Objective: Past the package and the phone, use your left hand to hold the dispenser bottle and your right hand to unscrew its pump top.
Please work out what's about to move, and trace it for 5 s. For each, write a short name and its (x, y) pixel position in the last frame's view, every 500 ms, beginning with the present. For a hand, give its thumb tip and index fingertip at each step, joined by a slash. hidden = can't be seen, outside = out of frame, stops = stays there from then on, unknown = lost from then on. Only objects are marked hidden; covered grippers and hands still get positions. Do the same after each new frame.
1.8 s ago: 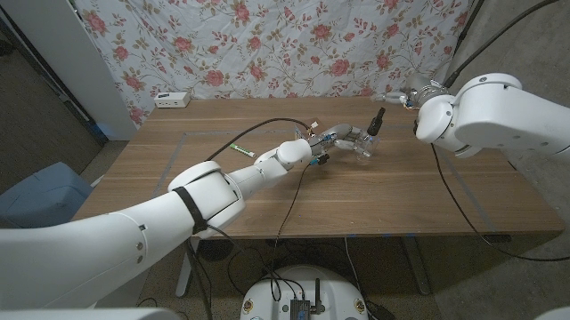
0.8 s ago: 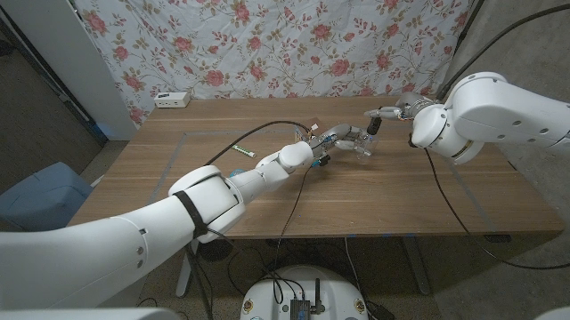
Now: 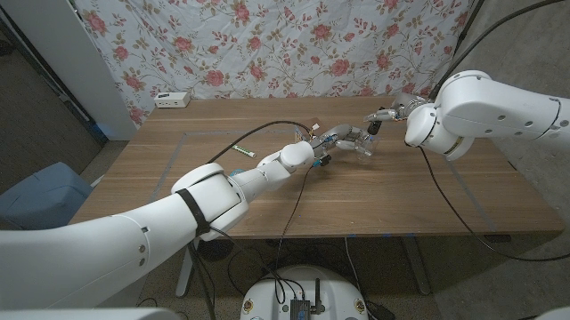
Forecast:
right robot hand: (364, 120)/(379, 113) (369, 122)/(380, 113) (372, 124)/(381, 114) (374, 125)/(381, 115) (376, 125)/(381, 115) (377, 125)/(379, 114) (379, 124)/(377, 114) stops

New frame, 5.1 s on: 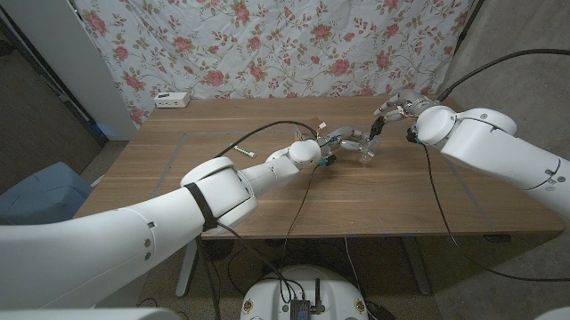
right robot hand: (381, 122)/(374, 114) (384, 121)/(378, 109) (386, 116)/(384, 106) (378, 112)/(387, 105) (373, 112)/(389, 106) (372, 116)/(391, 108) (374, 120)/(388, 112) (375, 126)/(387, 117) (379, 130)/(387, 120) (382, 128)/(386, 119) (385, 127)/(384, 117)

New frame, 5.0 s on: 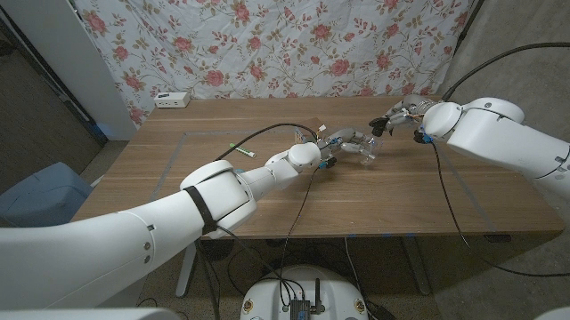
right robot hand: (385, 127)/(384, 117) (384, 128)/(382, 116) (383, 128)/(380, 115) (381, 126)/(380, 113) (379, 119)/(385, 110) (377, 111)/(390, 107) (378, 109)/(391, 107) (378, 108)/(391, 109) (377, 113)/(389, 116) stops

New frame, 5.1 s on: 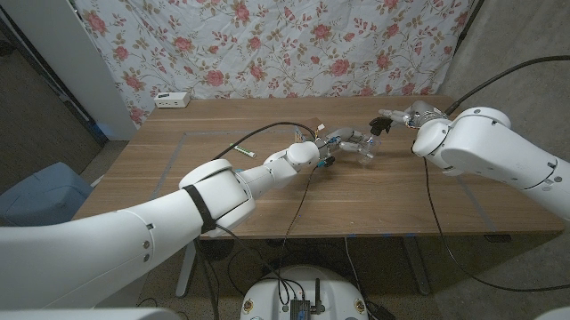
right robot hand: (379, 111)/(390, 118) (377, 110)/(389, 116) (373, 111)/(386, 114) (372, 116)/(384, 114) (375, 120)/(384, 115) (377, 122)/(386, 117) (378, 123)/(385, 117) (374, 122)/(383, 116) (372, 122)/(382, 116) stops

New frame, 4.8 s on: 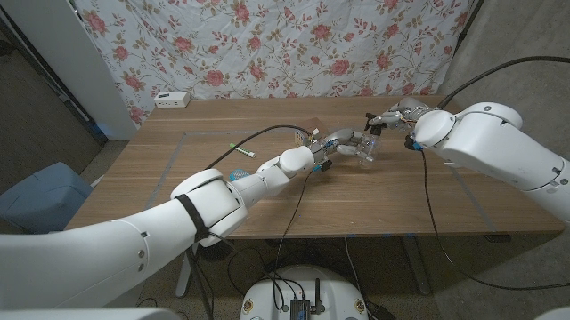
black spray pump top with tube: (375, 124) (374, 124) (375, 124) (376, 122) (378, 118) (378, 115) (378, 110) (379, 107) (381, 102) (383, 99) (386, 95)
right robot hand: (369, 123)/(379, 116) (369, 124)/(378, 117) (370, 123)/(378, 116) (371, 121)/(379, 115) (372, 117)/(380, 111) (373, 114)/(380, 108) (373, 109)/(381, 103) (374, 106)/(383, 99) (376, 101)/(385, 94) (379, 97)/(388, 91) (382, 92)/(390, 86)

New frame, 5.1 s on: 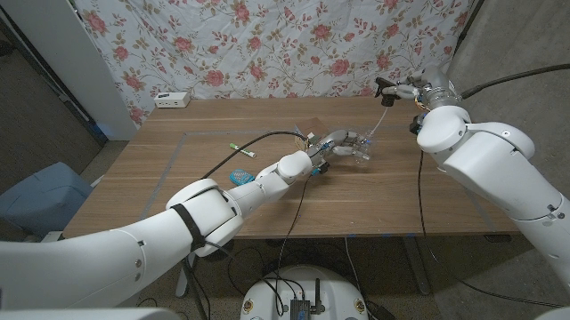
clear plastic bottle: (362, 151) (362, 151) (360, 150) (358, 149) (356, 147) (353, 146) (350, 146) (346, 148) (342, 149) (338, 153) (337, 156)
black spray pump top with tube: (387, 94) (388, 91) (392, 89) (395, 89) (395, 93) (393, 96) (392, 100) (391, 103) (390, 106) (388, 110) (387, 112)
left robot hand: (369, 158)/(368, 142) (368, 159)/(367, 143) (367, 159)/(365, 143) (366, 159)/(364, 142) (364, 157)/(362, 141) (361, 156)/(359, 140) (359, 157)/(356, 140) (355, 159)/(352, 141) (352, 160)/(348, 143) (349, 163)/(345, 146) (346, 165)/(343, 148)
right robot hand: (382, 91)/(391, 85) (384, 87)/(393, 82) (387, 86)/(396, 81) (391, 85)/(400, 80) (391, 89)/(399, 83) (390, 93)/(398, 87) (388, 96)/(397, 91) (387, 100)/(396, 94) (385, 104)/(395, 98) (384, 107)/(394, 101) (383, 109)/(393, 103)

